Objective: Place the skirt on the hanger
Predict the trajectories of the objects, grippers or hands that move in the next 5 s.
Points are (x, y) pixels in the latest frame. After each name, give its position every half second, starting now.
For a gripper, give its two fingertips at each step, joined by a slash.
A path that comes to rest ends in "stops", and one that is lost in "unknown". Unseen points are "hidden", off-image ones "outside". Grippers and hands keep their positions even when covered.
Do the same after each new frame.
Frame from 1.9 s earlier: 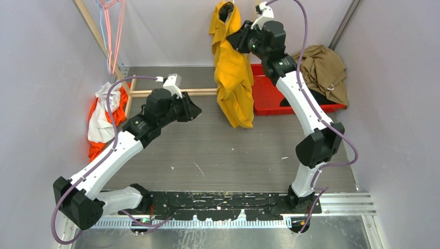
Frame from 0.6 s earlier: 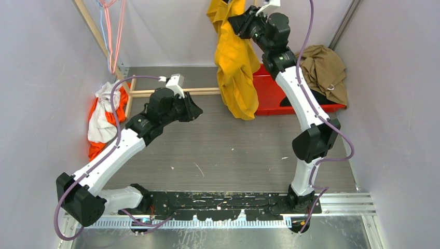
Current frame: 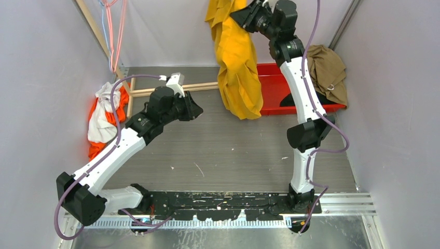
robot's left gripper: (199, 110)/(202, 109) (199, 109)/(202, 109) (199, 109)/(202, 109) (200, 111)/(203, 111) (200, 112)/(203, 112) (203, 106)/(206, 106) (202, 71)/(207, 70) (196, 54)/(206, 52) (208, 51)/(217, 51) (213, 42)/(215, 42) (211, 56)/(212, 56)
robot's right gripper: (231, 15)/(233, 15) (230, 18)/(232, 19) (230, 19)/(232, 20) (234, 23)/(242, 26) (243, 28)/(256, 32) (257, 46)/(273, 49) (261, 56)/(276, 59) (260, 69)/(275, 71) (259, 64)/(273, 66) (255, 62)/(269, 63) (255, 42)/(269, 40)

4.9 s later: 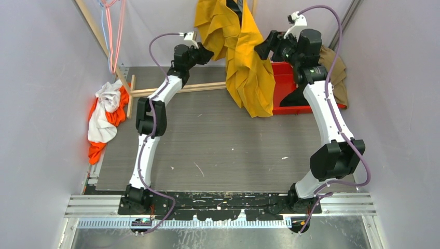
yellow pleated skirt: (239, 53) (235, 51) (231, 49) (228, 49) (225, 49) (227, 50) (229, 52) (219, 49) (223, 51) (229, 55) (241, 76)
wooden hanger with metal hook: hidden hidden hidden hidden hidden hidden hidden hidden hidden (231, 15) (233, 27)
robot's left gripper: (212, 52)/(213, 53) (206, 69)/(208, 69) (209, 69)/(211, 69) (209, 72)/(211, 72) (207, 71)/(209, 71) (205, 72)/(207, 72) (204, 72)/(206, 72) (202, 71)/(204, 71) (202, 73)/(203, 73) (201, 73)/(203, 73) (196, 71)/(199, 71)
robot's right gripper: (255, 48)/(269, 47) (248, 23)/(260, 22) (243, 24)/(253, 23) (232, 29)/(242, 27) (231, 25)/(233, 24) (231, 27)/(233, 27) (230, 24)/(233, 24) (226, 22)/(228, 22) (230, 29)/(232, 28) (230, 29)/(232, 28) (238, 51)/(241, 51)

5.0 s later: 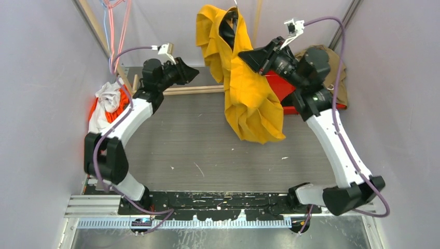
yellow pleated skirt: (242, 78) (254, 119) (256, 127) (252, 128) (245, 124) (238, 126) (243, 130) (263, 133) (261, 130) (257, 122) (254, 117)
wooden hanger with metal hook: (234, 29) (236, 69) (236, 82) (236, 84) (239, 85) (246, 90) (243, 96) (247, 97) (245, 90) (241, 82) (239, 75)
robot's left gripper: (195, 71)/(198, 71) (182, 85)/(191, 87) (196, 94)/(200, 99) (194, 93)/(194, 93) (180, 85)/(181, 85) (172, 78)/(172, 78) (165, 80)/(166, 79) (156, 88)/(159, 86) (177, 81)/(181, 80) (201, 74)/(205, 74) (217, 99)/(224, 102)
robot's right gripper: (239, 53)/(241, 52) (251, 92)/(253, 91) (254, 106)/(254, 105) (253, 106)/(253, 105) (254, 108)/(255, 107) (259, 111)/(261, 110) (262, 114)/(264, 113) (264, 115)/(266, 114) (260, 101)/(262, 101) (255, 95)/(256, 95) (252, 86)/(254, 86)

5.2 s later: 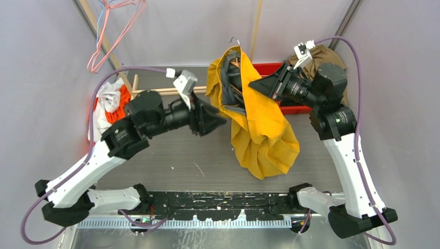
yellow pleated skirt: (253, 116) (254, 114) (254, 113) (255, 113) (244, 108) (233, 104) (234, 116) (232, 136) (232, 141) (232, 140) (234, 135)
wooden hanger with metal hook: (239, 73) (239, 72) (240, 72) (241, 72) (240, 73) (239, 78) (231, 95) (220, 119) (221, 131) (219, 131) (223, 122)
robot's left gripper: (219, 109)/(226, 118) (226, 122)/(241, 129) (217, 111)/(234, 113) (229, 112)/(239, 111) (213, 103)/(213, 103) (206, 101)/(206, 101) (205, 110)/(205, 110) (198, 130)/(199, 130) (203, 136)/(204, 136) stops
robot's right gripper: (251, 83)/(252, 83) (250, 77)/(252, 78) (252, 81)/(254, 82) (252, 84)/(254, 84) (253, 87)/(255, 87) (252, 89)/(253, 89) (243, 105)/(244, 105) (230, 125)/(232, 125) (233, 140)/(235, 140) (229, 135)/(235, 137) (232, 128)/(234, 129)

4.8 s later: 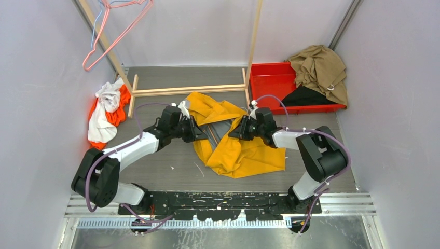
yellow pleated skirt: (232, 140) (238, 126) (241, 118) (240, 118) (240, 117) (235, 115) (225, 104) (230, 90) (235, 75) (239, 62) (239, 59)
wooden hanger with metal hook: (219, 131) (229, 108) (233, 93) (233, 91) (232, 91) (234, 90) (233, 84) hidden hidden hidden hidden
robot's left gripper: (206, 137)/(207, 137) (203, 132)/(210, 130) (215, 141)/(224, 147) (217, 137)/(227, 145) (235, 139)/(239, 142) (226, 125)/(227, 126) (212, 121)/(213, 121) (201, 111)/(211, 111) (191, 103)/(201, 103) (189, 111)/(200, 111) (189, 111)/(199, 111)
robot's right gripper: (230, 135)/(232, 135) (233, 106)/(235, 106) (233, 101)/(235, 101) (232, 99)/(234, 100) (231, 97)/(233, 98) (233, 101)/(235, 102) (234, 98)/(237, 98) (230, 78)/(232, 78) (226, 50)/(228, 50) (231, 29)/(233, 29) (233, 22)/(235, 23)

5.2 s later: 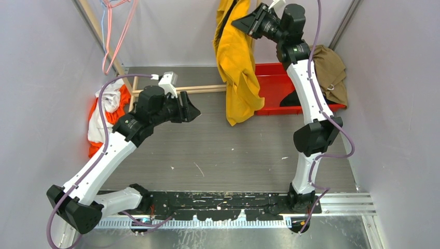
robot's left gripper: (189, 111)/(199, 111) (189, 112)/(199, 112) (189, 112)/(199, 112) (190, 113)/(200, 113) (190, 113)/(200, 113) (188, 113)/(203, 113) (193, 112)/(210, 112) (198, 119)/(215, 118) (199, 122)/(214, 121) stops
robot's right gripper: (232, 23)/(234, 24) (230, 23)/(231, 24) (232, 24)/(234, 25) (235, 23)/(240, 28) (248, 19)/(258, 26) (275, 18)/(288, 27) (307, 38)/(320, 51) (311, 57)/(322, 68) (315, 67)/(326, 77) (313, 84)/(314, 84) (316, 66)/(316, 66)

